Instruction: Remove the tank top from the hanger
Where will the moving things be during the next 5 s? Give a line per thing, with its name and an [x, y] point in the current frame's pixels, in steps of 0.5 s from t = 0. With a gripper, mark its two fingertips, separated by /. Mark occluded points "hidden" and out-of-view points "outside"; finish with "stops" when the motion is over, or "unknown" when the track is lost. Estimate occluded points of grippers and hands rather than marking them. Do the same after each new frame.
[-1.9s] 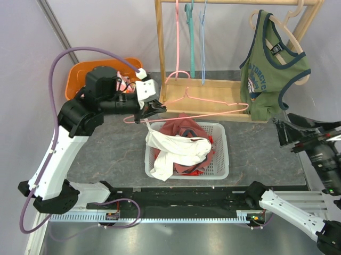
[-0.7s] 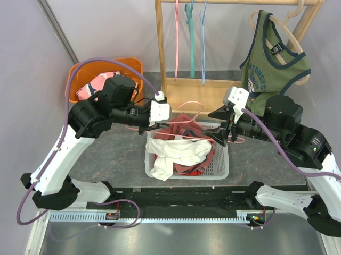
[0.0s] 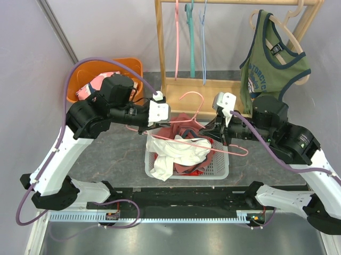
pink wire hanger: [189, 130] [195, 127] [198, 122] [195, 117] [192, 115] [193, 116] [195, 118] [226, 121] [257, 106] [262, 90] [245, 82]
robot's left gripper: [170, 125]/[170, 125] [165, 99]/[168, 126] [128, 95]/[142, 121] [145, 111]/[151, 118] [147, 105]/[157, 116] [157, 105]/[160, 107] [157, 107]/[157, 107] [148, 94]/[148, 94] [170, 106]/[170, 106] [171, 143]/[172, 145] [166, 134]/[173, 152]
robot's right gripper: [200, 130]/[200, 130] [211, 132]/[211, 132] [209, 128]/[209, 128] [205, 123]/[205, 123] [202, 121]/[202, 121] [202, 123]/[202, 123] [206, 124]/[206, 124] [227, 132]/[227, 132] [271, 122]/[271, 122] [266, 98]/[266, 98] [246, 88]/[246, 88]

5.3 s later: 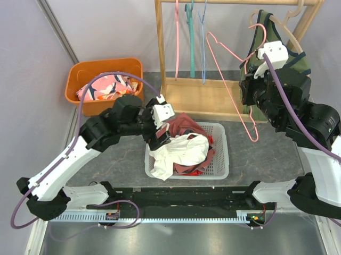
pink wire hanger: [238, 79] [241, 74] [258, 73] [240, 62] [232, 54] [224, 46] [216, 38] [215, 39] [216, 40] stops
robot's left gripper: [162, 120]/[170, 141] [159, 115]/[168, 135] [156, 139]/[161, 158] [162, 122]/[169, 141] [161, 109]/[171, 129] [157, 105]/[168, 126] [156, 105]/[168, 126] [156, 105]/[167, 126] [156, 105]/[168, 126] [155, 104]/[167, 125] [150, 101]/[163, 122]
robot's right gripper: [243, 82]/[243, 82] [244, 77]/[244, 77] [263, 81]/[263, 81] [243, 63]/[243, 63] [238, 43]/[238, 43] [224, 41]/[224, 41] [218, 35]/[218, 35] [217, 37]/[217, 37] [220, 41]/[220, 41] [232, 48]/[257, 46] [302, 28]/[329, 39]

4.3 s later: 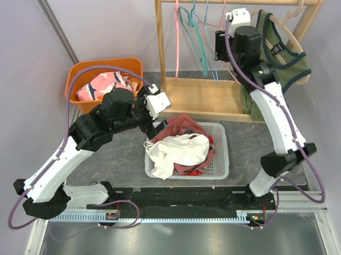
green tank top: [269, 72] [269, 72] [269, 72] [269, 72] [269, 72] [264, 76] [260, 81] [259, 82] [259, 79] [259, 76] [258, 74]
beige wooden hanger: [282, 44] [282, 44] [282, 44] [282, 44] [282, 44] [279, 44] [276, 42] [275, 42] stops
robot's left gripper: [156, 104]/[168, 126] [152, 102]/[164, 123] [149, 102]/[162, 122] [147, 101]/[160, 121] [145, 100]/[159, 120] [144, 100]/[158, 119] [143, 100]/[158, 119] [143, 100]/[157, 118] [142, 100]/[156, 118] stops
robot's right gripper: [219, 47]/[235, 44] [285, 33]/[317, 39] [319, 40]/[340, 56] [295, 37]/[313, 48] [304, 32]/[322, 44] [278, 45]/[293, 52] [271, 33]/[287, 38] [262, 37]/[278, 41] [274, 42]/[278, 43] [279, 41]/[279, 41] [277, 35]/[277, 35]

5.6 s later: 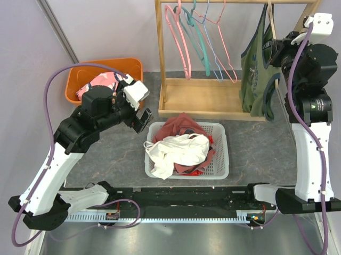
green tank top: [259, 70] [258, 84] [271, 71] [260, 63] [230, 59] [203, 86] [195, 120] [185, 140] [184, 144] stops
beige wooden hanger: [272, 40] [272, 65] [302, 46] [302, 31] [280, 20] [235, 39] [203, 77] [186, 121] [181, 130] [180, 131] [178, 130]
teal plastic hanger: [194, 36] [194, 36] [194, 36] hidden hidden [184, 33] [188, 32] [185, 33] stops
blue wire hanger: [207, 41] [207, 41] [207, 41] hidden hidden hidden [198, 36] stops
robot's left gripper: [137, 99]/[153, 117] [136, 99]/[151, 117] [133, 100]/[149, 118] [132, 104]/[147, 122] [133, 106]/[146, 124] [133, 106]/[146, 125] [126, 113]/[138, 136] [136, 107]/[143, 137] [145, 113]/[147, 139] [148, 116]/[149, 136] [149, 128]/[149, 130]
robot's right gripper: [277, 41]/[277, 41] [276, 75]/[276, 75] [325, 57]/[325, 57] [301, 32]/[301, 32] [319, 30]/[319, 30] [268, 51]/[268, 51] [229, 88]/[229, 88] [218, 129]/[218, 129] [211, 133]/[211, 133] [210, 133]/[210, 133] [208, 127]/[208, 126]

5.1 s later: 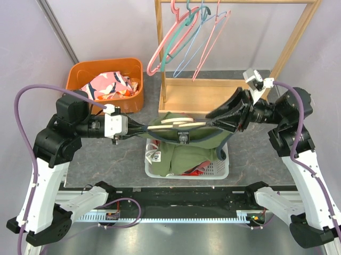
green tank top: [184, 143] [184, 143] [185, 142] [185, 142] [186, 142] [193, 138] [190, 139] [182, 144] [179, 146] stops
beige wooden hanger: [177, 129] [175, 128] [175, 122] [174, 123] [174, 123] [175, 121] [176, 121] [178, 118] [184, 111] [185, 120] [185, 128]
robot's left gripper: [149, 128]/[149, 130] [152, 132]/[153, 133] [152, 126]/[152, 128] [151, 127]/[151, 129] [151, 127]/[151, 129] [149, 128]/[149, 129] [149, 128]/[149, 130] [149, 126]/[150, 127] [158, 115]/[159, 117] [159, 124]/[159, 126] [158, 128]/[158, 130]
robot's right gripper: [207, 122]/[207, 116] [232, 105]/[246, 93] [226, 131]/[237, 125] [221, 121]/[226, 119] [224, 116]/[224, 116] [255, 95]/[255, 95] [248, 101]/[248, 101] [230, 114]/[242, 114] [234, 140]/[247, 128] [235, 128]/[248, 110] [217, 132]/[222, 118]

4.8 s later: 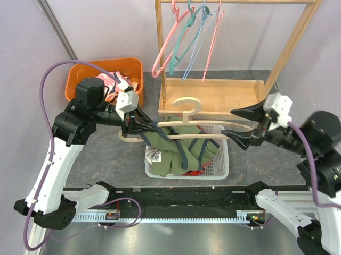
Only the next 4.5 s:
beige wooden hanger: [185, 125] [185, 131] [187, 128] [191, 122] [192, 121] [191, 122] [190, 123] [190, 125] [191, 126] [194, 130]
robot's left gripper: [159, 128]/[158, 130] [158, 129]/[158, 131] [159, 105]/[161, 126] [131, 98]/[144, 122] [140, 106]/[153, 123] [146, 104]/[156, 117] [153, 112]/[153, 113] [149, 110]/[155, 118] [153, 112]/[153, 112] [148, 106]/[148, 106]
robot's right gripper: [222, 129]/[231, 111] [219, 131]/[220, 128] [218, 139]/[218, 139] [223, 134]/[223, 134] [222, 130]/[222, 130] [220, 132]/[220, 132] [219, 133]/[219, 133] [220, 135]/[220, 135] [220, 136]/[220, 136] [222, 140]/[222, 140]

